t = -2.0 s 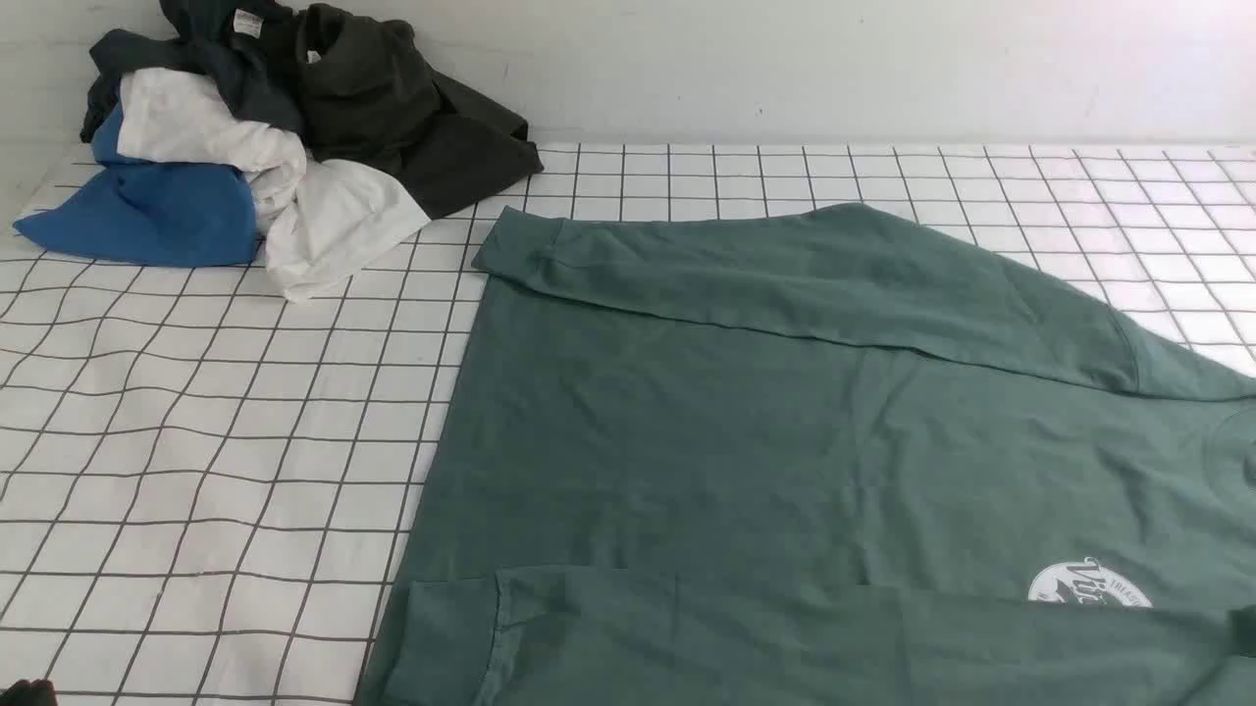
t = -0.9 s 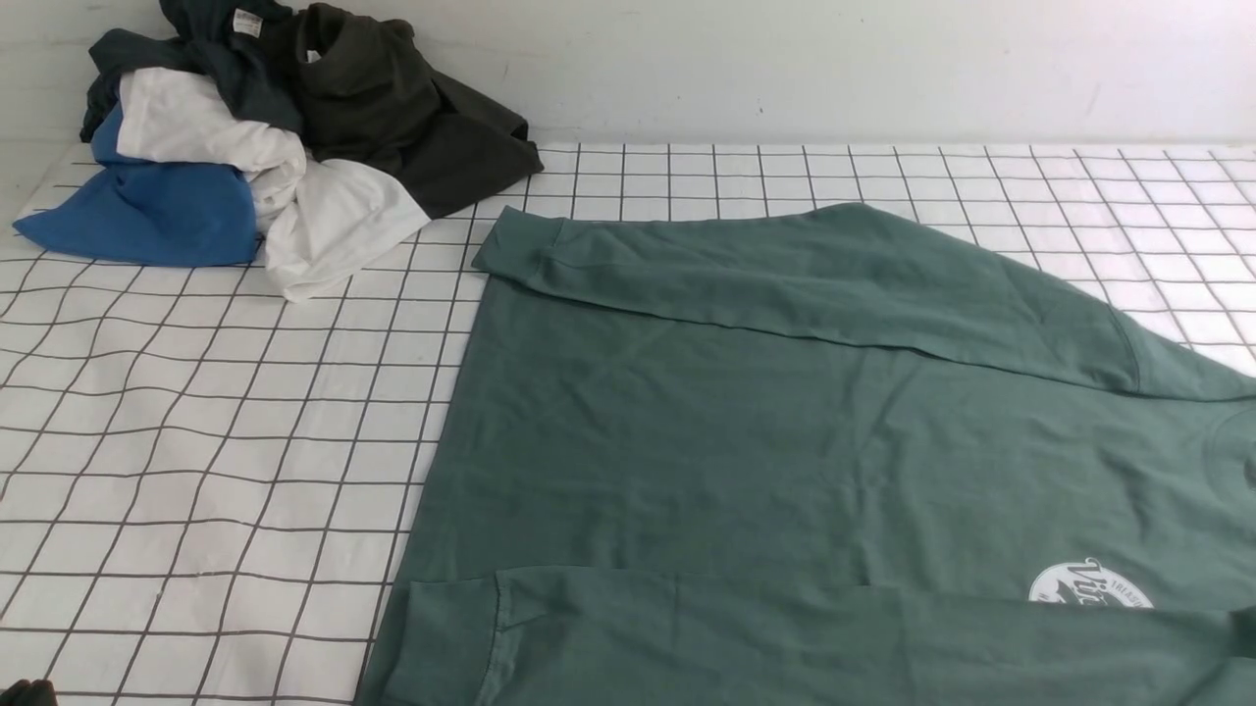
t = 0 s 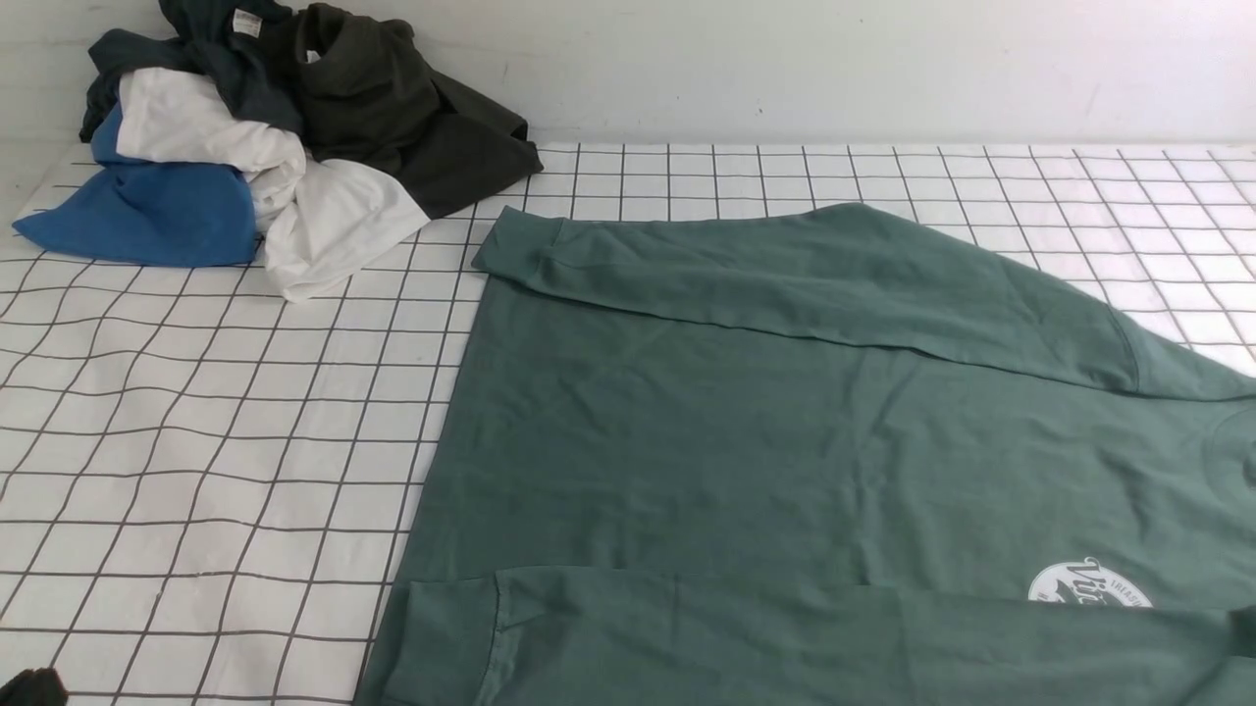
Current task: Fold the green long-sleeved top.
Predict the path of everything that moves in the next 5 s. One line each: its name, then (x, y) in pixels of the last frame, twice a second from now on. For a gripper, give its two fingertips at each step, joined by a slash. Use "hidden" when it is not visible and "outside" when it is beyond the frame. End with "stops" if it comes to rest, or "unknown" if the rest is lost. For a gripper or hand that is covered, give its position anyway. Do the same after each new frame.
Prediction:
robot's left gripper: (35, 699)/(35, 699) (88, 637)/(88, 637) (66, 558)/(66, 558) (359, 654)/(372, 664) (411, 595)/(466, 627) (418, 609)/(461, 634) (447, 503)/(453, 506) (464, 340)/(470, 343) (431, 261)/(491, 279) (473, 229)/(529, 238) (468, 253)/(505, 256)
robot's right gripper: outside outside outside (1210, 624)/(1210, 624) (1201, 642)/(1201, 642) (1195, 629)/(1195, 629) (1197, 628)/(1197, 628) (1208, 588)/(1208, 588) (1192, 465)/(1192, 465) (1087, 334)/(1087, 334) (1074, 352)/(1074, 352)

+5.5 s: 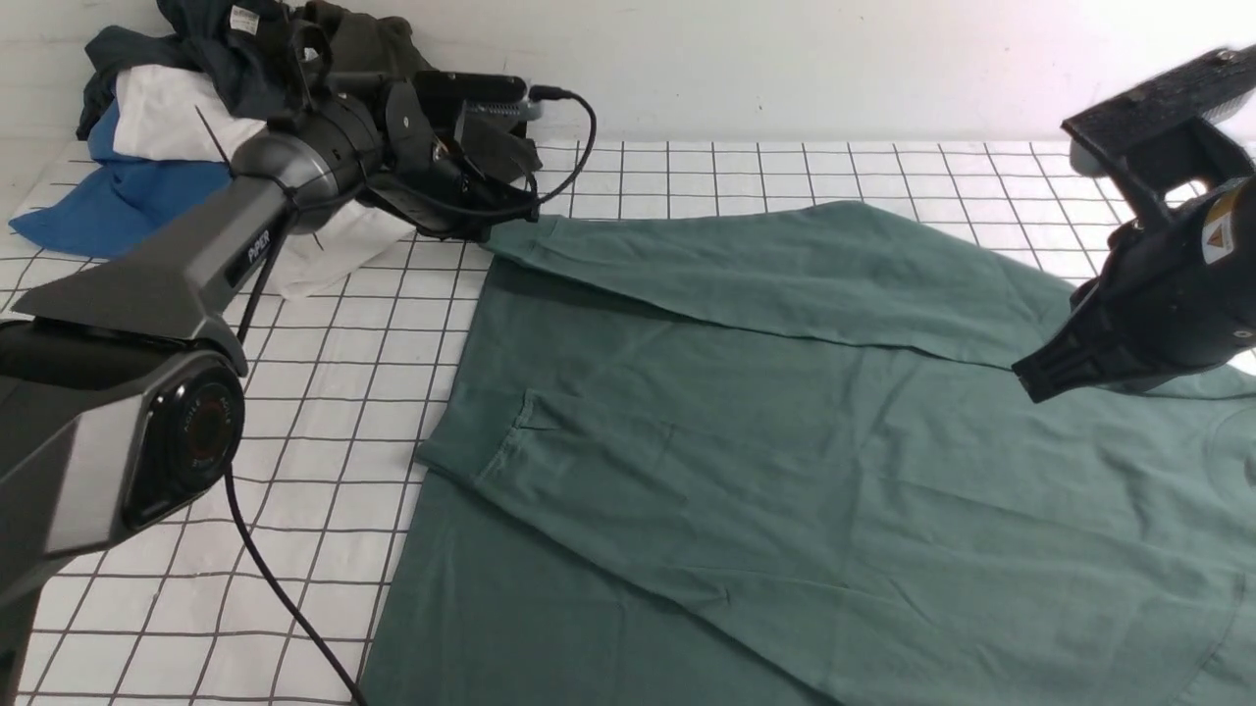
green long-sleeved top: (828, 486) (827, 494) (822, 505) (816, 508) (814, 509) (799, 515) (783, 520) (768, 527) (761, 533) (761, 533) (756, 518)
robot's left gripper: (489, 228)/(491, 229) (476, 218)/(478, 218) (384, 402)/(386, 403) (411, 450)/(469, 485) outside outside (402, 704)/outside outside outside outside (282, 650)/(284, 654)
robot's right gripper: (1075, 357)/(1075, 357) (1094, 358)/(1094, 358) (1183, 353)/(1183, 353) (1153, 457)/(1153, 457) (1223, 618)/(1223, 618) (1207, 653)/(1207, 653) (1221, 645)/(1221, 645) (1122, 657)/(1124, 653) outside outside outside

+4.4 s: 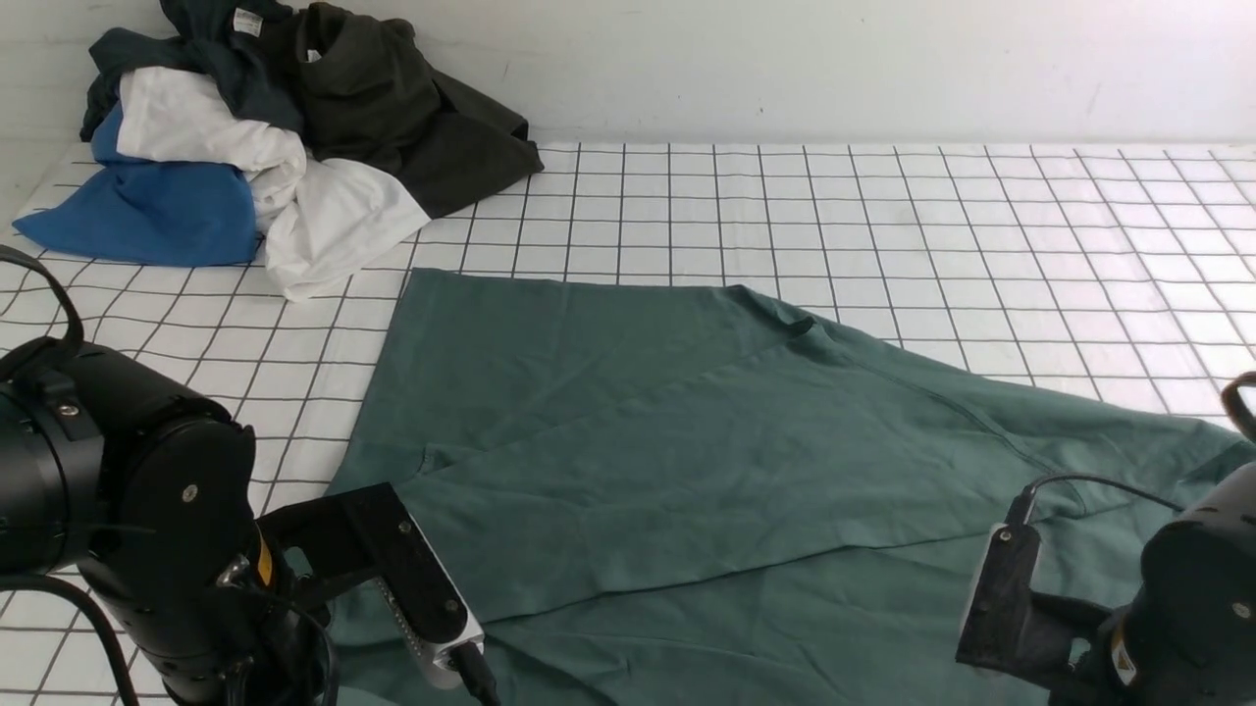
green long-sleeved top: (761, 533) (761, 529) (724, 445) (724, 388) (726, 391) (726, 394) (729, 388) (730, 386) (730, 386) (729, 386) (769, 376)
robot's left gripper: outside (282, 685)/(284, 689) (291, 364)/(293, 366) (362, 236)/(364, 238) (367, 236)/(396, 261) (356, 256)/(391, 274) (388, 298)/(388, 298) (398, 299)/(398, 299) (418, 301)/(418, 301) stops
robot's right gripper: outside outside (1076, 429)/(1078, 425) (985, 316)/(987, 313) (957, 306)/(976, 293) (827, 356)/(846, 344) (822, 279)/(827, 277) (1046, 148)/(1053, 146) outside (1217, 448)/outside (1182, 454)/(1220, 460)

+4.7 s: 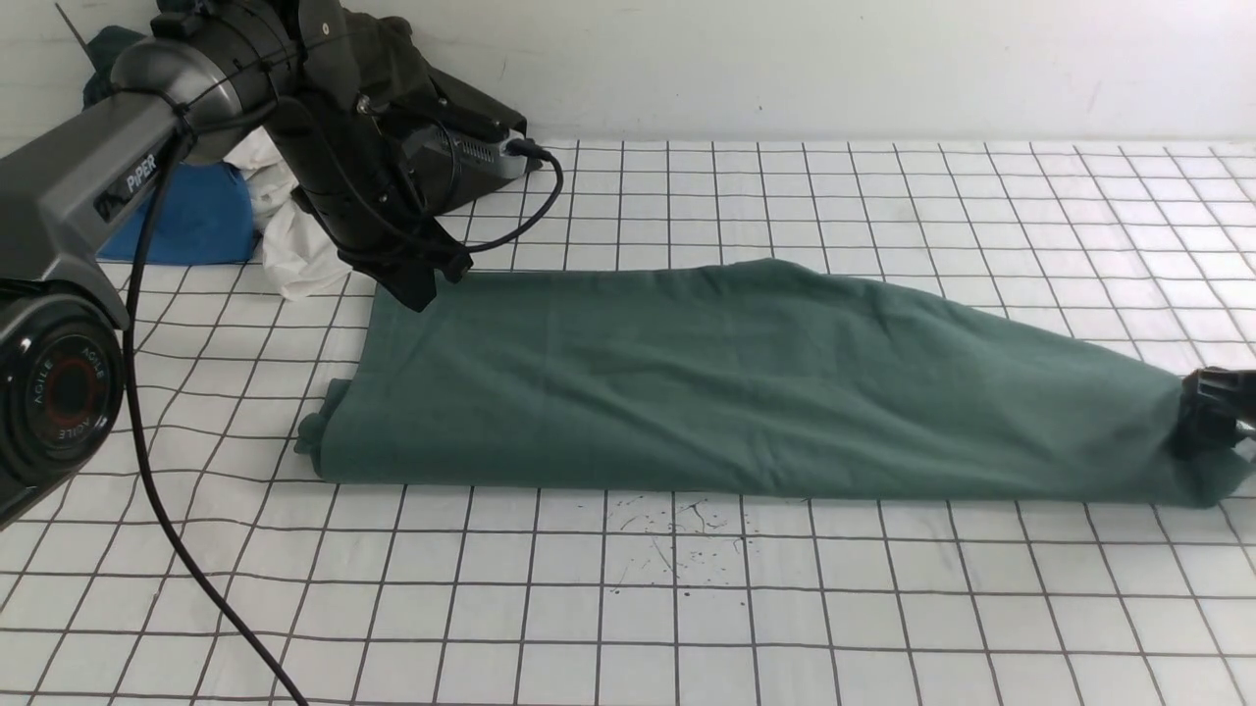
green long-sleeved top: (728, 386) (797, 369) (779, 360) (674, 372) (650, 388) stops
robot's left gripper: (423, 301)/(423, 301) (405, 253)/(405, 253) outside outside outside outside outside stops
robot's right gripper: (1187, 454)/outside (1235, 427)/(1245, 428) (1050, 87)/(1059, 84) (499, 301)/(506, 297) (428, 270)/(485, 246) (621, 181)/(623, 180) (1006, 201)/(1007, 201) (1249, 359)/(1249, 359) (1208, 323)/(1209, 322) outside outside

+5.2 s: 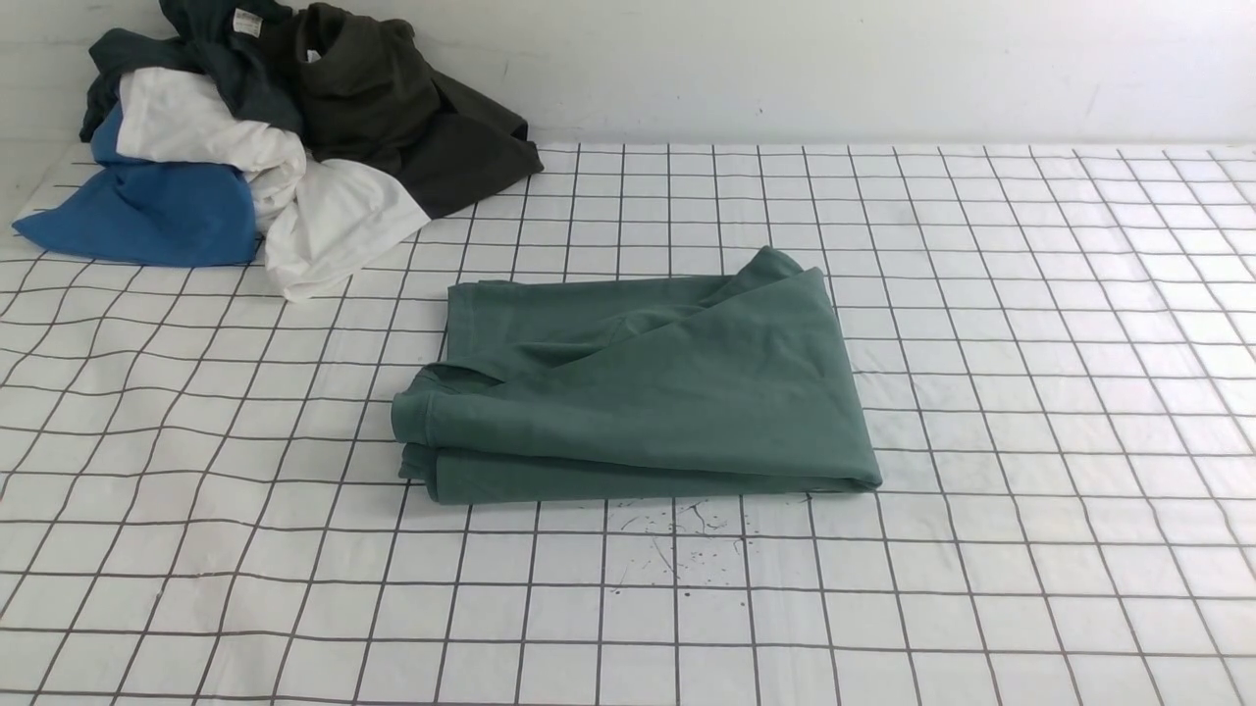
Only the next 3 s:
robot's left gripper: outside outside outside (8, 681)/(9, 681) outside stops

